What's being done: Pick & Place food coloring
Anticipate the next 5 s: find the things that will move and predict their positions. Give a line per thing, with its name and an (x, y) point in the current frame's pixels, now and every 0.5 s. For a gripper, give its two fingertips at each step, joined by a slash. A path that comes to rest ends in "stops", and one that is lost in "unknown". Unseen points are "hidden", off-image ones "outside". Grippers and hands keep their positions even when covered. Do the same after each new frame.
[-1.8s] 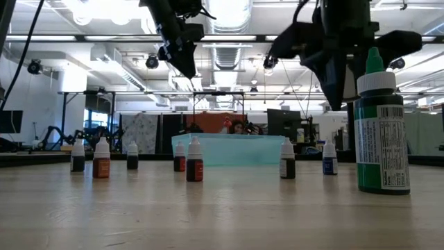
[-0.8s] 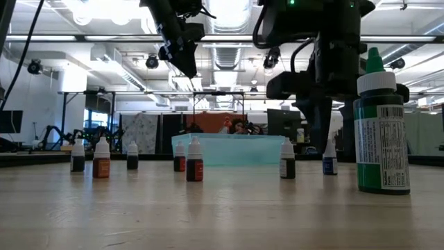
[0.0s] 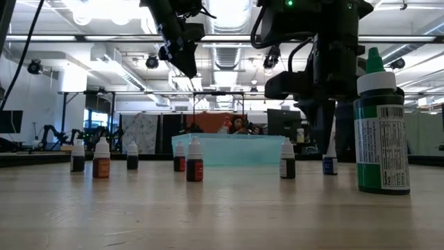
blue food coloring bottle: (330, 157) (332, 157) (299, 119) (259, 103) (250, 124) (252, 140) (255, 153) stops
robot's right gripper: (324, 155)/(338, 156) (329, 157)/(337, 158) (299, 115)/(304, 115) (252, 95)/(256, 96) (250, 125)/(254, 126) (251, 143)/(254, 143) (252, 151)/(256, 152) (249, 151)/(257, 151) (242, 119)/(250, 120) (263, 101)/(267, 101) (317, 78)/(326, 82)

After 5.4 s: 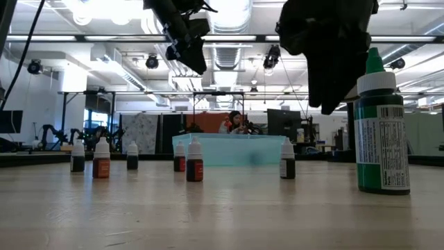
black food coloring bottle: (287, 159) (287, 159) (287, 159) (287, 159) (287, 159) (287, 159) (283, 153) (273, 138) (263, 124) (246, 126) (228, 133)
robot's left gripper: (200, 73)/(203, 71) (183, 50)/(185, 46) (149, 54)/(151, 50) (148, 58)/(149, 54) (149, 61)/(150, 58) stops
robot's right gripper: (315, 109)/(325, 115) (309, 108)/(307, 110) (298, 120)/(292, 125) (291, 131)/(288, 135) (288, 149)/(286, 152) (288, 147)/(287, 150) (290, 154)/(289, 155) (289, 154)/(288, 155) (265, 128)/(265, 128) (231, 95)/(234, 95) (227, 130)/(229, 130)

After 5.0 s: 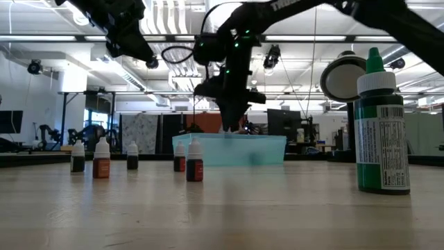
black food coloring bottle: (228, 133) (224, 147) (228, 155) stops
robot's left gripper: (152, 61)/(153, 58) (159, 58)/(162, 56) (160, 55)/(164, 54) (159, 56)/(162, 55) (158, 55)/(162, 54) (152, 62)/(155, 61) (143, 50)/(145, 48) (128, 47)/(131, 43) (115, 44)/(118, 39) (108, 46)/(110, 41) (106, 47)/(109, 42)
robot's right gripper: (227, 130)/(229, 130) (219, 138)/(221, 138) (225, 149)/(228, 149) (225, 150)/(230, 150) (220, 131)/(227, 131) (227, 118)/(224, 119) (213, 116)/(214, 119) (212, 116)/(212, 120) (203, 116)/(201, 121) (187, 128)/(187, 131) (194, 147)/(193, 146)

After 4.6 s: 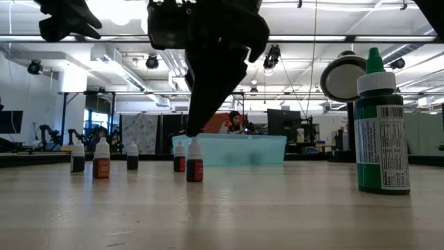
orange-red food coloring bottle: (195, 160) (195, 160) (196, 160) (196, 160) (202, 160) (207, 131) (214, 121) (223, 145) (227, 154) (229, 155) (230, 156)
robot's right gripper: (192, 134)/(191, 135) (199, 152)/(197, 151) (193, 149)/(192, 148) (193, 151)/(192, 150) (195, 151)/(194, 151) (201, 91)/(203, 91) (211, 116)/(214, 116) (221, 140)/(223, 140) (224, 147)/(227, 146) (222, 147)/(228, 146) (195, 114)/(200, 116)

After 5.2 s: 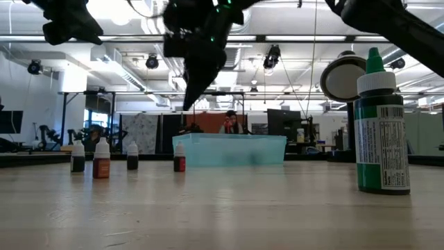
red food coloring bottle: (180, 157) (180, 157) (180, 157) (180, 157) (180, 157) (196, 119) (233, 116) (246, 133) (252, 144) (256, 152) (257, 155)
robot's left gripper: (107, 52)/(109, 47) (107, 53)/(109, 48) (106, 53)/(109, 48) (106, 53)/(109, 48) (106, 53)/(109, 48) (106, 53)/(109, 48) (105, 54)/(107, 50) (104, 55)/(106, 50) (107, 57)/(109, 53) (110, 59)/(113, 54) (113, 58)/(115, 54)
robot's right gripper: (186, 108)/(185, 110) (177, 136)/(176, 135) (183, 149)/(181, 148) (180, 154)/(179, 152) (180, 155)/(179, 154) (193, 118)/(194, 118) (234, 116)/(236, 116) (244, 128)/(247, 128) (249, 133)/(252, 133) (256, 146)/(259, 146) (256, 148)/(260, 148)

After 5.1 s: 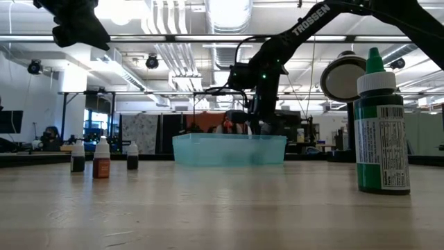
robot's left gripper: (113, 58)/(115, 54) (113, 58)/(115, 54) (113, 58)/(115, 54) (113, 58)/(115, 54) (113, 59)/(115, 55) (125, 65)/(126, 62) (136, 92)/(134, 89) (125, 109)/(120, 107) (130, 122)/(124, 121) (132, 131)/(127, 132) (134, 136)/(131, 136)
robot's right gripper: (257, 148)/(261, 148) (256, 150)/(261, 150) (255, 153)/(261, 153) (251, 143)/(260, 143) (211, 99)/(217, 99) (221, 85)/(228, 87) (244, 52)/(253, 53) (285, 47)/(296, 49) (313, 33)/(325, 37) (307, 32)/(320, 35) (325, 17)/(335, 20)

